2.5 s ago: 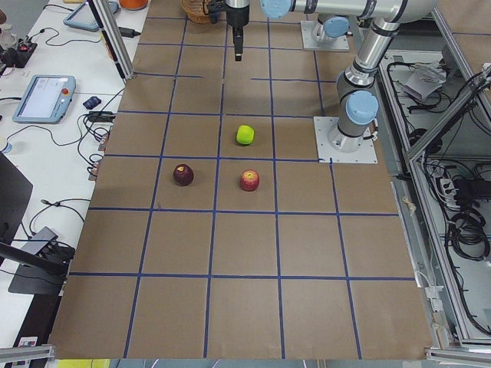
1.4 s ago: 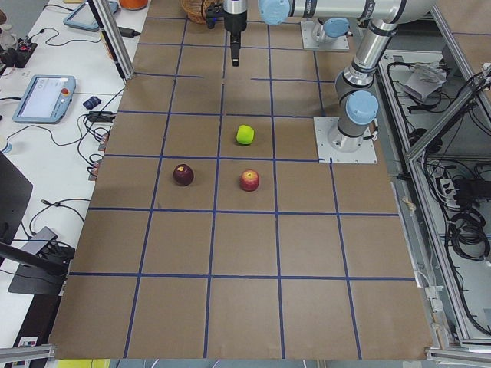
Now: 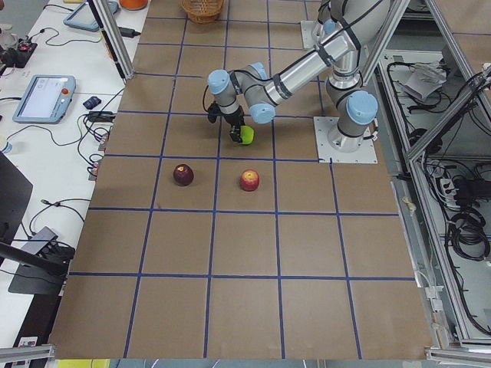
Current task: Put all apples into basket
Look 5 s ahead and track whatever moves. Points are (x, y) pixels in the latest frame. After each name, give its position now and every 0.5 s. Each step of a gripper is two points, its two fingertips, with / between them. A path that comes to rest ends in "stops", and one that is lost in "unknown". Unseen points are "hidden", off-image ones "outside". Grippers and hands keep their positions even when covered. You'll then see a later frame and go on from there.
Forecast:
green apple: (245, 135) (238, 113) (231, 91) (226, 73) stops
robot's left gripper: (241, 142)/(244, 127) (235, 136)/(237, 122) (225, 101)/(223, 88) (225, 79)/(222, 67) (227, 78)/(224, 66) (221, 73)/(220, 58) (219, 96)/(221, 81) (230, 141)/(234, 124) (235, 176)/(241, 159) (245, 184)/(251, 167) (247, 186)/(254, 171)
robot's right gripper: outside outside outside outside outside outside outside (243, 17)/(245, 8) (236, 40)/(237, 30) (230, 62)/(230, 52) (228, 73)/(228, 63)

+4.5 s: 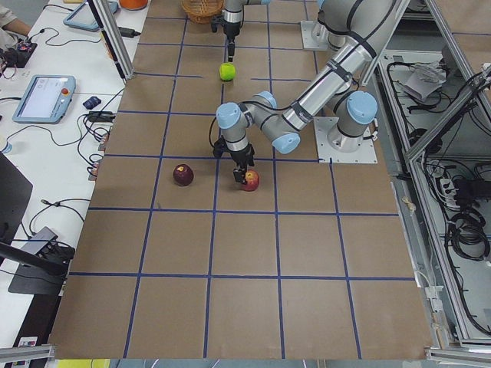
green apple: (227, 72) (227, 72) (226, 70) (223, 61) (216, 40) (207, 11) hidden hidden hidden hidden hidden
red-yellow apple: (249, 180) (248, 180) (244, 173) (236, 150) (229, 124) (224, 97) (226, 84) (227, 75) stops
robot's left gripper: (245, 184)/(252, 167) (247, 186)/(253, 171) (242, 184)/(247, 170) (233, 161)/(237, 149) (229, 130)/(230, 119) (225, 96)/(221, 86) (227, 77)/(222, 68) (230, 77)/(224, 67) (220, 74)/(216, 61) (203, 97)/(204, 80) (178, 137)/(186, 120)
robot's right gripper: (230, 63)/(230, 53) (228, 73)/(228, 63) (228, 77)/(227, 67) (225, 75)/(225, 66) (213, 46)/(215, 38) (204, 11)/(208, 4) outside outside outside outside outside

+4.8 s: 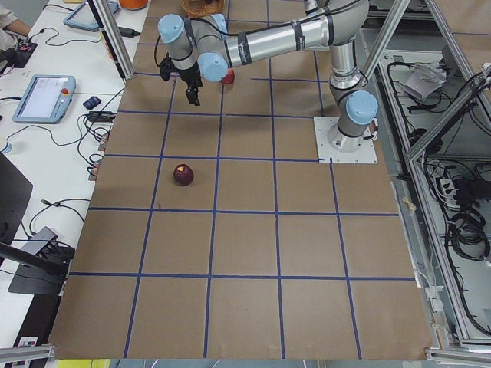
dark red apple: (183, 175) (183, 175) (183, 175) (184, 176) (185, 168) (188, 143) (192, 121) (198, 101) (204, 81) (213, 76) (224, 74)
robot's left gripper: (187, 121)/(192, 103) (171, 161)/(180, 143) (172, 182)/(180, 164) (179, 186)/(186, 168) (181, 182)/(187, 167) (183, 151)/(188, 136) (192, 126)/(194, 112) (201, 104)/(200, 91) (208, 84)/(204, 74) (224, 79)/(220, 70) (224, 73)/(218, 61)
robot's right gripper: outside outside outside (210, 33)/(215, 23) (214, 64)/(220, 54) (219, 76)/(224, 66) (225, 81)/(230, 70) (220, 73)/(224, 64) (206, 29)/(211, 22) outside (202, 1)/outside

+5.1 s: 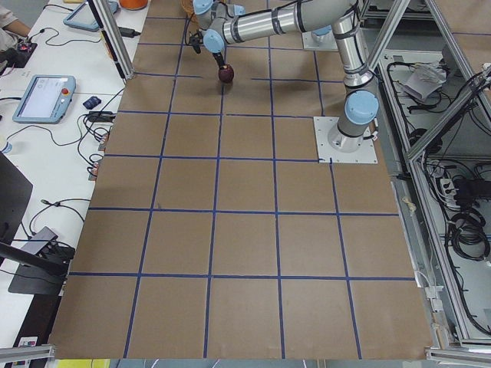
dark red apple: (226, 74) (226, 74) (226, 74) (226, 74) (226, 74) (226, 74) (226, 74) (226, 74) (221, 61) (214, 41) (209, 28)
robot's left gripper: (221, 69)/(215, 57) (227, 50)/(223, 35) (239, 47)/(240, 32) (239, 58)/(242, 43) (237, 59)/(239, 43) stops
robot's right gripper: (202, 2)/outside (204, 5)/outside (204, 3)/outside (205, 0)/outside (207, 24)/(209, 14) (216, 56)/(221, 45) (219, 71)/(224, 60) (222, 79)/(227, 67) (223, 81)/(227, 70) (216, 65)/(220, 56) (204, 21)/(209, 12)

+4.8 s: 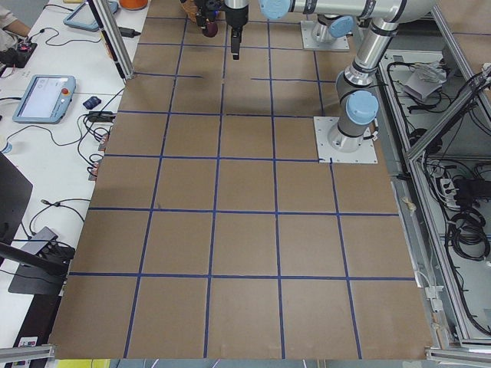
robot's right gripper: (207, 38)/(213, 29) (203, 4)/outside (202, 1)/outside (203, 8)/outside (204, 10)/(207, 2) (205, 11)/(208, 1) outside outside outside outside outside

